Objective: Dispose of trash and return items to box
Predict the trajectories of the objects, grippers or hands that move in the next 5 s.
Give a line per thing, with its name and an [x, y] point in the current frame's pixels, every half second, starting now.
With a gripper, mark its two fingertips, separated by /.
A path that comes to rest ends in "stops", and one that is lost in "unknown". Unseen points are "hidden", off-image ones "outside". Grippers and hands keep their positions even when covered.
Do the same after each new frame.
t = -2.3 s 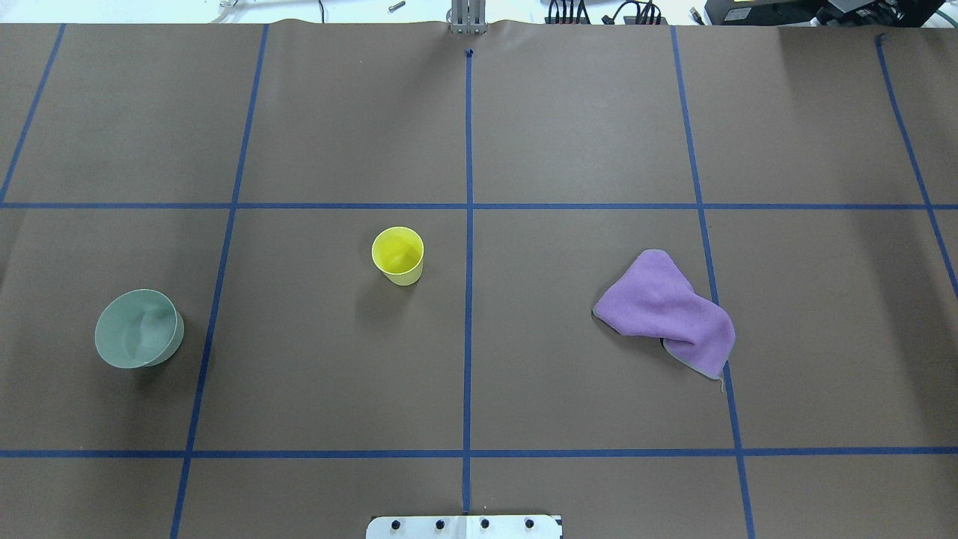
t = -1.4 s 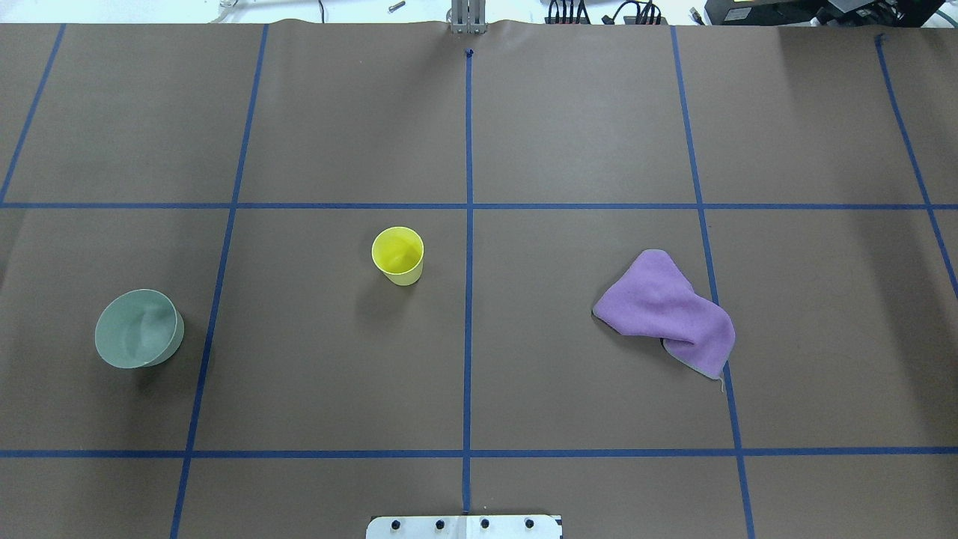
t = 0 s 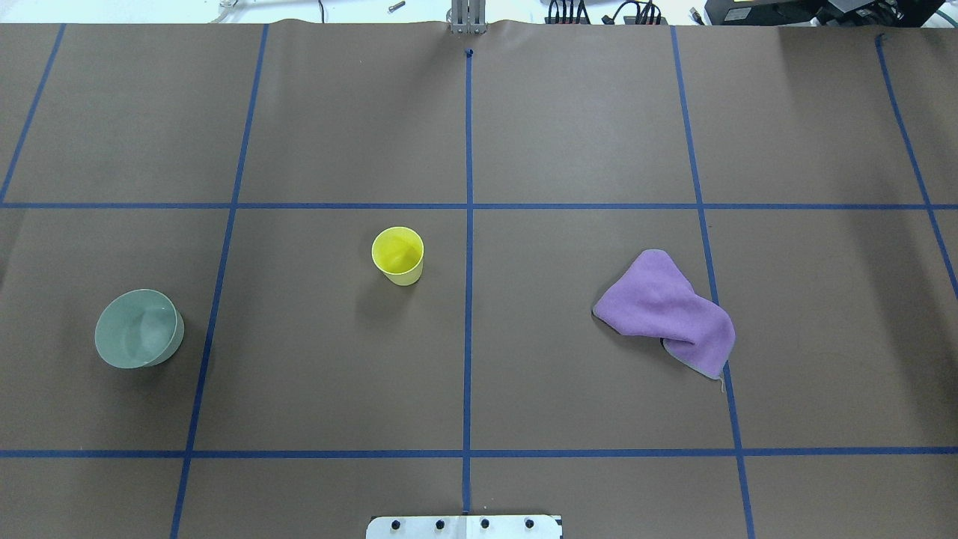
purple cloth: [668, 311] [668, 311] [668, 311] [668, 311] [668, 311] [668, 311] [658, 308] [668, 285] [728, 227] [810, 188] [898, 180]
robot's left gripper: outside outside/[4, 193] [0, 207]/[61, 195] [36, 206]/[96, 189] [50, 209]/[109, 193] [54, 215]/[113, 200] [38, 228]/[93, 221] [15, 248]/[72, 244] [44, 276]/[96, 272] [82, 307]/[132, 304] [111, 316]/[132, 315]
robot's right gripper: outside outside [864, 225]/[914, 217] [754, 261]/[802, 244] [694, 301]/[735, 277] [677, 320]/[714, 296] [673, 313]/[679, 310] [671, 288]/[672, 288] [743, 209]/[744, 209] [837, 163]/[838, 163] [939, 159]/[940, 159]

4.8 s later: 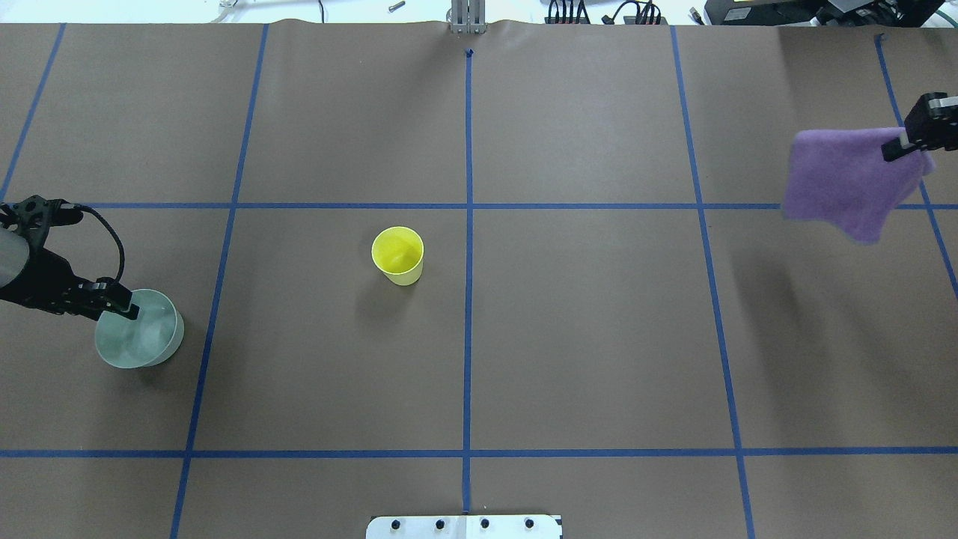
pale green bowl: [139, 329] [153, 316] [138, 288] [97, 242] [25, 204] hidden hidden hidden hidden hidden hidden
purple cloth: [853, 180] [947, 181] hidden hidden hidden hidden hidden hidden hidden hidden hidden
robot's left gripper: [95, 314]/[138, 312] [123, 317]/[124, 317] [107, 297]/[108, 297] [63, 254]/[64, 253] outside outside outside outside outside outside outside
robot's right gripper: [884, 158]/[886, 159] outside outside outside outside outside outside outside outside outside outside

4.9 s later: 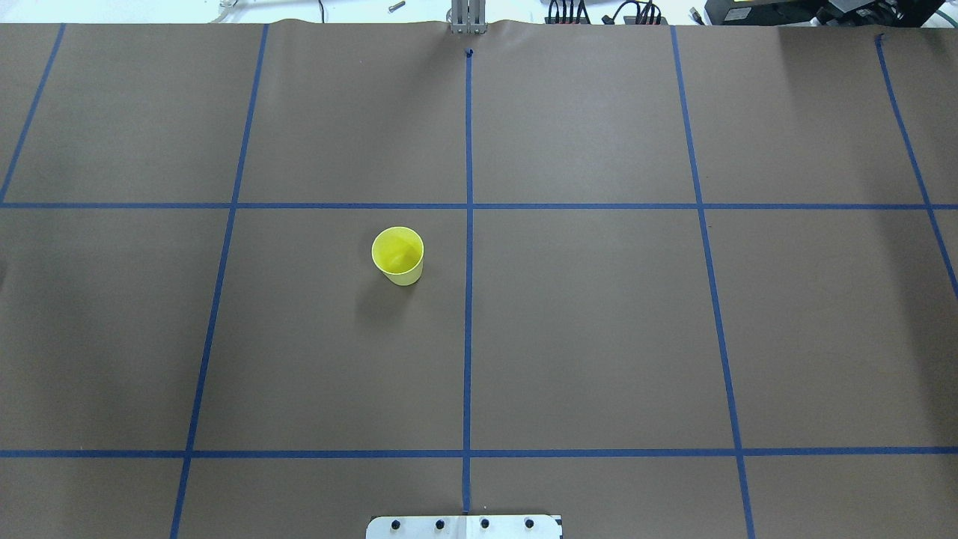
yellow cup: [398, 256] [398, 256] [398, 256] [398, 256] [398, 256] [398, 256] [398, 256] [398, 256] [398, 256] [397, 241] [297, 193]
robot's left gripper: outside outside outside [24, 154]/[94, 123] [176, 209]/[241, 181] [285, 232]/[342, 203] [332, 260]/[384, 234] [348, 278]/[397, 255] [370, 277]/[393, 266] [385, 258]/[387, 258] [310, 198]/[311, 197]

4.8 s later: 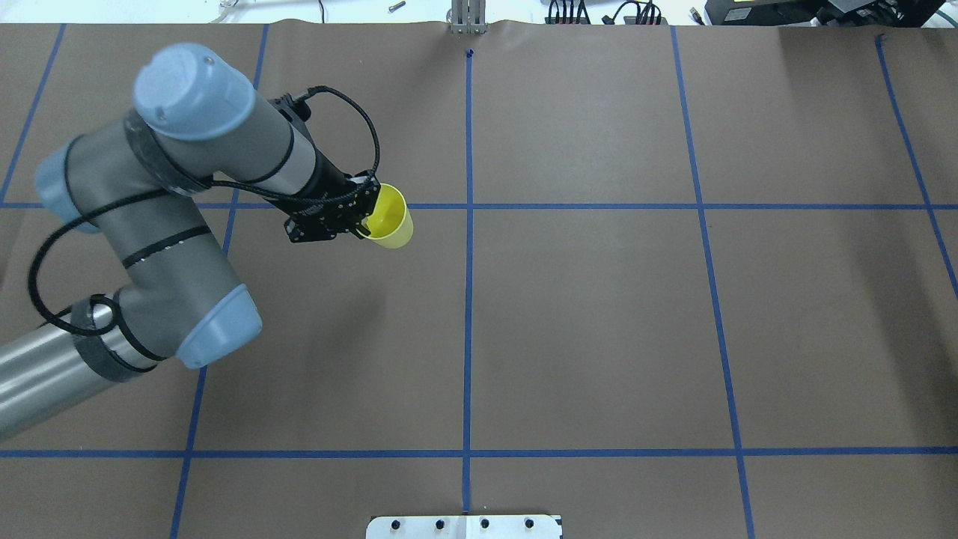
yellow cup: [383, 216] [202, 168] [37, 124] hidden hidden hidden hidden hidden hidden hidden hidden
robot's left gripper: [361, 231]/[362, 230] [217, 160]/[218, 159] outside outside outside outside outside outside outside outside outside

